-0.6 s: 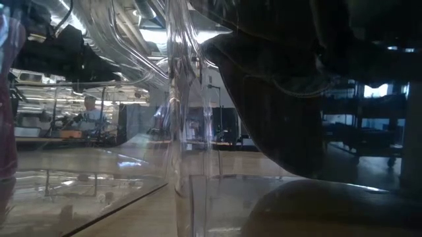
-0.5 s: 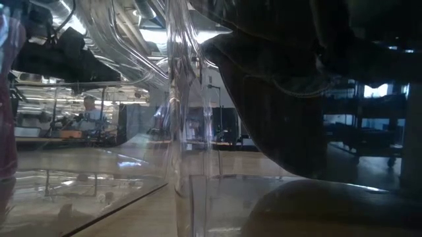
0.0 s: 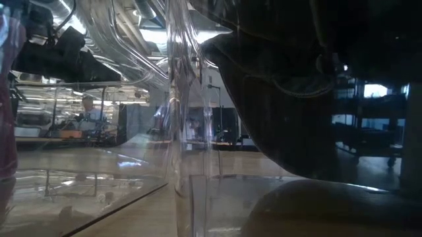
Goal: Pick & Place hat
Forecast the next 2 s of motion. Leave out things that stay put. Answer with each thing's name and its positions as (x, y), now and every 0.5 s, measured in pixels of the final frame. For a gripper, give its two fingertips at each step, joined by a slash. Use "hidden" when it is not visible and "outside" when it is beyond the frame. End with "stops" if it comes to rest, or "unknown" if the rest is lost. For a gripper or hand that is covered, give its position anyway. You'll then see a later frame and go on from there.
robot's right gripper: (346, 43)/(335, 55) (334, 55)/(326, 64) stops

